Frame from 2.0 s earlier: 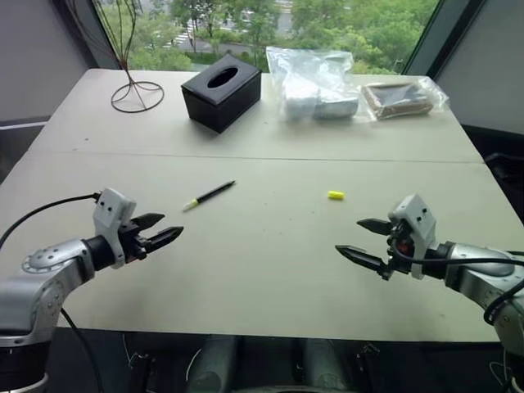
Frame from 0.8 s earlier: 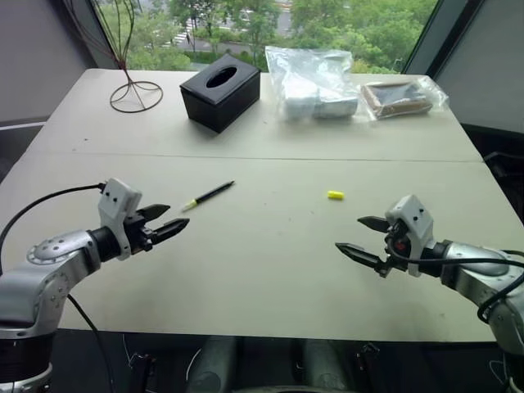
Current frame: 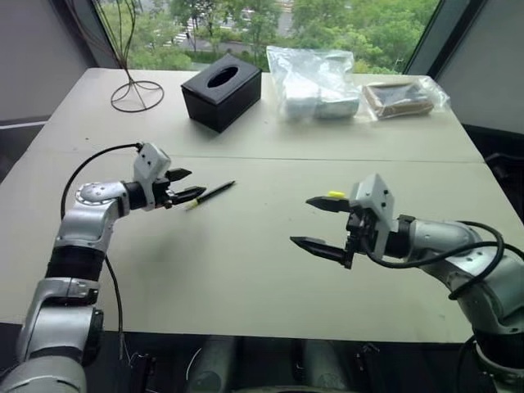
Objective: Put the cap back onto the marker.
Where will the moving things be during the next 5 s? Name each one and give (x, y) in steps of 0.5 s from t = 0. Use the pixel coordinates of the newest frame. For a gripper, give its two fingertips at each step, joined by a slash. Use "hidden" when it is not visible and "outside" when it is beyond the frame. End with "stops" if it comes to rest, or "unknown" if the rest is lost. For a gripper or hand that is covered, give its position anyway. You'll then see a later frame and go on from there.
black marker: (209, 196) (209, 196) (211, 196) (217, 192) (225, 192) (229, 193) (229, 193) (230, 189) (231, 184) (255, 192) (266, 192)
yellow marker cap: (336, 195) (336, 195) (336, 195) (336, 195) (331, 193) (327, 194) (323, 201) (324, 199) (328, 191) (319, 188) (314, 188)
left gripper: (192, 172)/(206, 188) (215, 179)/(227, 196) (221, 188)/(224, 193) (228, 187)/(231, 192) (236, 187)/(238, 193) (240, 188)/(242, 193) (239, 187)/(242, 194) (240, 184)/(243, 191) (242, 180)/(244, 187) (268, 189)/(268, 195) (279, 190)/(279, 195)
right gripper: (305, 201)/(290, 238) (304, 203)/(284, 237) (305, 205)/(285, 237) (350, 182)/(324, 205) (339, 180)/(318, 203) (329, 184)/(315, 202) (323, 198)/(319, 205) (325, 196)/(321, 202) (328, 187)/(325, 195) (318, 183)/(315, 193) (312, 184)/(310, 193)

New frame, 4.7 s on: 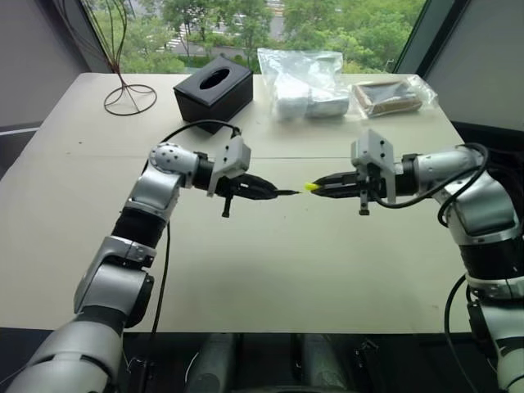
yellow marker cap: (314, 187) (313, 189) (313, 191) (312, 192) (310, 192) (309, 192) (306, 199) stops
right gripper: (313, 183)/(310, 192) (312, 184)/(310, 193) (312, 186)/(309, 195) (311, 188)/(309, 197) (311, 188)/(309, 197) (310, 188)/(309, 197) (306, 194)/(304, 203) stops

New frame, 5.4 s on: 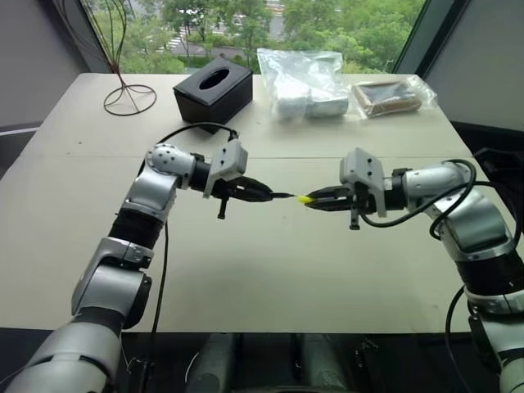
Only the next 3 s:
black marker: (260, 195) (260, 197) (261, 196) (261, 195) (264, 195) (266, 197) (218, 182)
yellow marker cap: (307, 200) (307, 199) (302, 197) (297, 196) (295, 195) (296, 195) (238, 166)
left gripper: (273, 192)/(273, 198) (273, 195)/(273, 201) (274, 194)/(273, 200) (273, 193)/(273, 198) (275, 192)/(275, 198) (276, 193)/(276, 200) (224, 174)/(228, 179)
right gripper: (307, 196)/(305, 205) (307, 195)/(305, 204) (301, 193)/(300, 202) (295, 191)/(294, 200) (290, 191)/(289, 201) (296, 185)/(291, 207) (340, 144)/(319, 176)

